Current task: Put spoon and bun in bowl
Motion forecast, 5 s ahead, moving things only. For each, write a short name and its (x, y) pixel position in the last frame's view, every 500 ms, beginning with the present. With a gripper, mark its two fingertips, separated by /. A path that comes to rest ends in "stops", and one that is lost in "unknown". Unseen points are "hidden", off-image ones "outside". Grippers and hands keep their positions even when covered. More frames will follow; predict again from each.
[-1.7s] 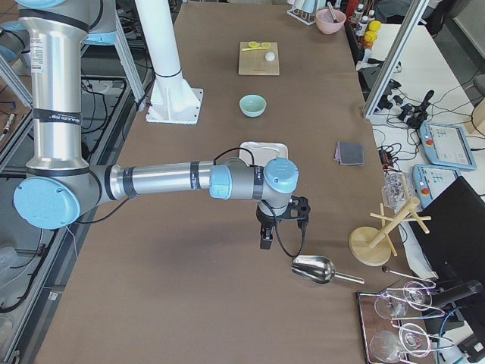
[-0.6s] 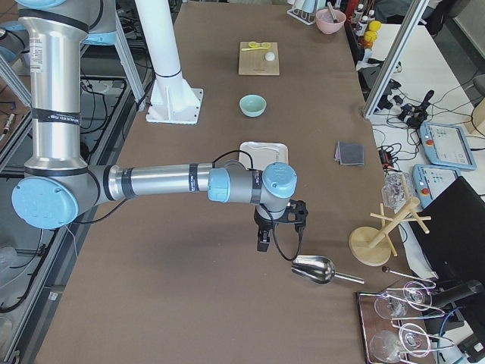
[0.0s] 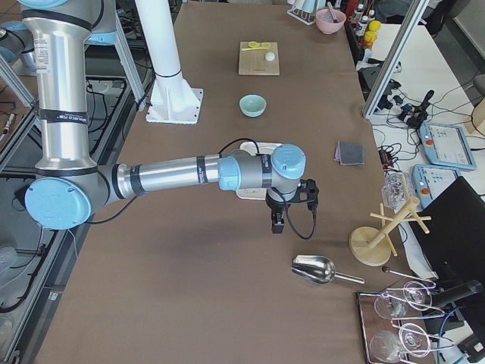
white spoon: (264, 147) hidden hidden hidden hidden (264, 147) (264, 147) (264, 146) (265, 140) (267, 127) (268, 112)
left gripper: (277, 234)/(278, 228) (281, 207)/(282, 202) (285, 180)/(285, 175) (280, 168)/(280, 164) (272, 161)/(272, 157) (268, 158)/(269, 154) (268, 156)/(269, 153) (268, 151)/(269, 149) (271, 143)/(271, 141) (274, 131)/(275, 128) (274, 117)/(275, 114)
right gripper: outside outside outside outside outside (270, 33)/(271, 30) (270, 33)/(271, 30) (270, 34)/(272, 31) (271, 34)/(272, 31) (270, 42)/(272, 39) (269, 56)/(270, 52)

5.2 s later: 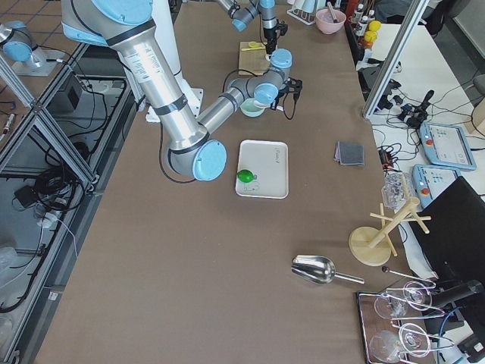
white spoon: (268, 105) (266, 100) (259, 101) (254, 102) (256, 105) (258, 107) hidden hidden hidden hidden hidden
left gripper: (273, 110)/(274, 108) (271, 103)/(272, 101) (264, 104)/(265, 101) (259, 104)/(260, 102) (265, 107)/(266, 104) (272, 110)/(272, 107) (274, 117)/(275, 113) (277, 124)/(277, 120) (280, 132)/(281, 128) (292, 152)/(293, 148) (292, 184)/(293, 179)
right gripper: (270, 58)/(271, 55) (270, 58)/(272, 54) (274, 58)/(275, 54) (275, 59)/(276, 55) (267, 64)/(268, 60) (259, 68)/(260, 64) (259, 72)/(260, 68) (260, 76)/(261, 73) (262, 79)/(263, 75) (272, 63)/(273, 59) outside

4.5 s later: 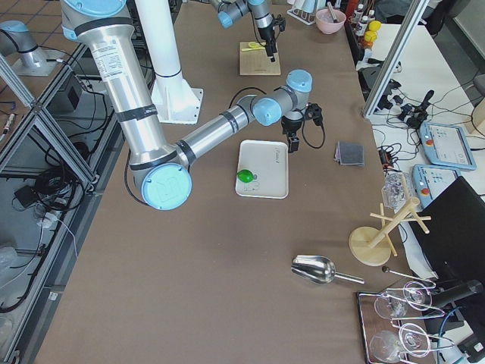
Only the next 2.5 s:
left gripper: (293, 153)/(293, 149) (292, 186)/(293, 181) (291, 218)/(292, 213) (287, 234)/(288, 229) (282, 245)/(283, 240) (280, 250)/(280, 245)

